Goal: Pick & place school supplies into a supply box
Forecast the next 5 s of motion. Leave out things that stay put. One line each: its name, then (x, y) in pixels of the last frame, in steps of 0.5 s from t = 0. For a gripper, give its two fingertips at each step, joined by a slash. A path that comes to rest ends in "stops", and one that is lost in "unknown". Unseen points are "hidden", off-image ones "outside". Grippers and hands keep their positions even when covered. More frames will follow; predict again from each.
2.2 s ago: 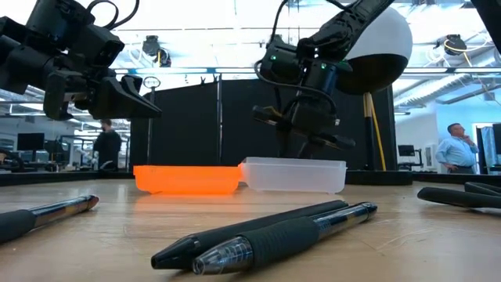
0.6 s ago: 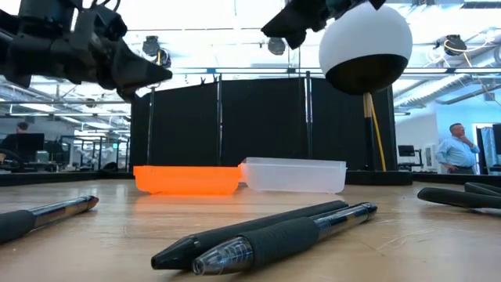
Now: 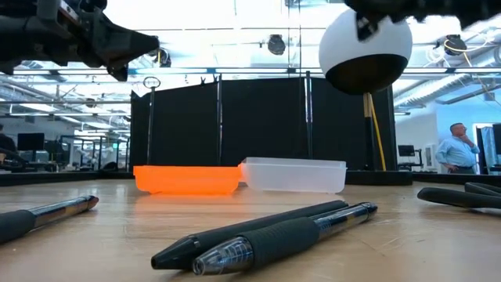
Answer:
robot's left gripper: (159, 40)/(159, 40) (160, 46)/(159, 44) (160, 62)/(160, 61) (159, 68)/(159, 68) (161, 67)/(160, 65) (159, 49)/(157, 46) (157, 62)/(155, 59) (157, 59)/(156, 57) (159, 48)/(157, 46) (158, 56)/(157, 54) (159, 51)/(157, 50)
robot's right gripper: outside (375, 47)/(375, 47) (372, 69)/(372, 69) (372, 74)/(372, 74) (366, 81)/(366, 81) (366, 80)/(366, 80) (366, 78)/(366, 78) (342, 17)/(342, 17) outside (448, 90)/(448, 90) (425, 114)/(435, 115)

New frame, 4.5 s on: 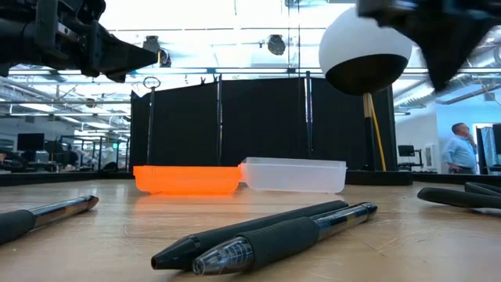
black-handled scissors: (474, 197) (474, 197) (476, 198) (479, 198) (481, 199) (484, 199) (470, 186) (445, 164) (420, 142) (356, 113) (282, 82)
robot's left gripper: (158, 56)/(157, 54) (159, 51)/(157, 50) (158, 51)/(157, 50) (159, 51)/(157, 50) (159, 48)/(157, 47) (158, 52)/(157, 52) (158, 59)/(156, 58) (157, 61)/(156, 60) (156, 67)/(155, 67) (156, 70)/(154, 69) (150, 94)/(148, 94)
robot's right gripper: (439, 86)/(439, 86) (426, 113)/(434, 114) (451, 136)/(490, 139) (463, 181)/outside (465, 216)/outside (473, 218)/outside (462, 218)/(489, 219) (464, 225)/(471, 225) (393, 160)/(399, 163) (298, 75)/(302, 82) (264, 80)/(268, 84)

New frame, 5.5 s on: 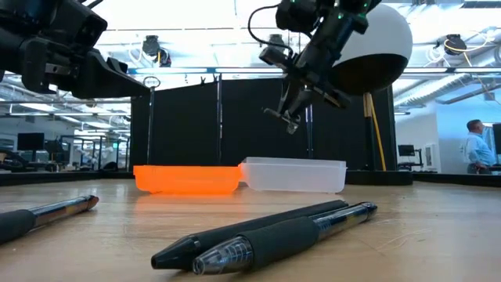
black-handled scissors: (285, 118) (290, 148) (291, 161) hidden hidden hidden hidden hidden hidden hidden hidden
robot's left gripper: (151, 90)/(149, 89) (151, 80)/(148, 80) (152, 76)/(150, 76) (152, 76)/(150, 76) (152, 74)/(150, 73) (154, 74)/(151, 74) (152, 16)/(150, 17) (149, 22)/(146, 20) (133, 32)/(128, 29) (130, 81)/(126, 80) (121, 27)/(111, 26)
robot's right gripper: (279, 117)/(283, 119) (282, 144)/(285, 146) (287, 172)/(291, 173) (280, 175)/(294, 178) (261, 157)/(279, 165) (271, 129)/(287, 137) (275, 61)/(278, 66) (322, 40)/(322, 40) (373, 30)/(372, 30) (388, 31)/(388, 31) (385, 39)/(385, 39)

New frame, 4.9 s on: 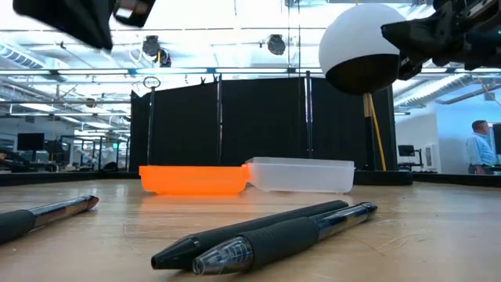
clear pen with black grip: (38, 218) (38, 218) (38, 218) (38, 218) (38, 218) (38, 218) (38, 218) (36, 218) (35, 221) (31, 215) (26, 208)
robot's left gripper: (113, 51)/(105, 51) (93, 65)/(78, 67) (182, 62)/(119, 79) (142, 97)/(48, 123) (114, 134)/(11, 162) (118, 190)/(27, 221) (79, 210)/outside (78, 240)/outside (17, 263)/outside outside (135, 104)/(129, 105)
robot's right gripper: (385, 40)/(385, 40) (385, 31)/(385, 31) (386, 28)/(385, 29) (383, 29)/(383, 29) (383, 26)/(383, 27) (383, 27)/(383, 27) (381, 33)/(381, 34) (380, 35)/(380, 36) (380, 41)/(380, 41) (380, 56)/(380, 56) (380, 57)/(380, 57)

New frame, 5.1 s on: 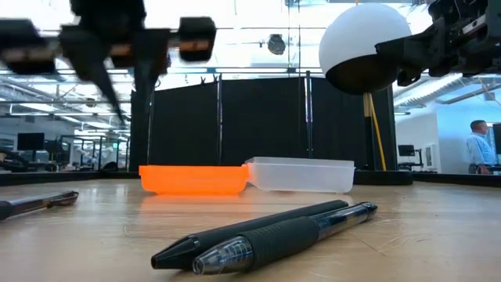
clear pen with black grip: (25, 206) (25, 206) (26, 206) (27, 207) (29, 198) (31, 171) (98, 130) (209, 79) (262, 123) hidden hidden
robot's left gripper: (139, 118)/(125, 121) (97, 147)/(47, 150) (74, 197)/(21, 204) (27, 246)/outside (9, 233)/outside (8, 200)/outside (87, 96)/(79, 96) (208, 55)/(203, 57) (273, 122)/(270, 123) (265, 152)/(264, 153) (243, 81)/(243, 82)
robot's right gripper: (380, 59)/(380, 59) (380, 57)/(380, 58) (380, 59)/(380, 59) (380, 59)/(380, 60) (380, 59)/(380, 60) (380, 59)/(380, 60) (380, 60)/(380, 61) (380, 62)/(380, 62) (381, 75)/(380, 75) (374, 81)/(374, 82) (374, 80)/(374, 80)

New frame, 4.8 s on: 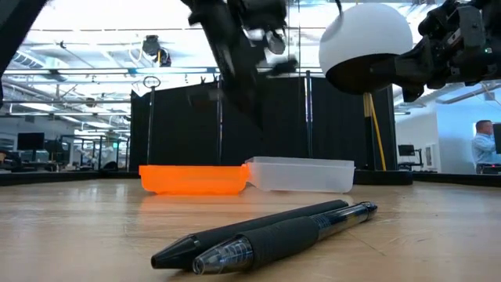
robot's left gripper: (265, 138)/(265, 138) (214, 50)/(214, 50) (181, 75)/(181, 75) (168, 90)/(167, 90) (161, 76)/(161, 76) (144, 46)/(144, 46) (128, 52)/(128, 52) (128, 65)/(128, 64) (124, 45)/(122, 44) (125, 58)/(122, 56) (126, 66)/(124, 65)
robot's right gripper: (374, 81)/(374, 81) (374, 78)/(374, 78) (373, 71)/(373, 71) (365, 56)/(365, 56) (321, 43)/(321, 43) (322, 49)/(322, 49) (323, 46)/(323, 46) (308, 35)/(308, 35) (294, 49)/(294, 49) (337, 15)/(337, 15) (303, 73)/(298, 75)

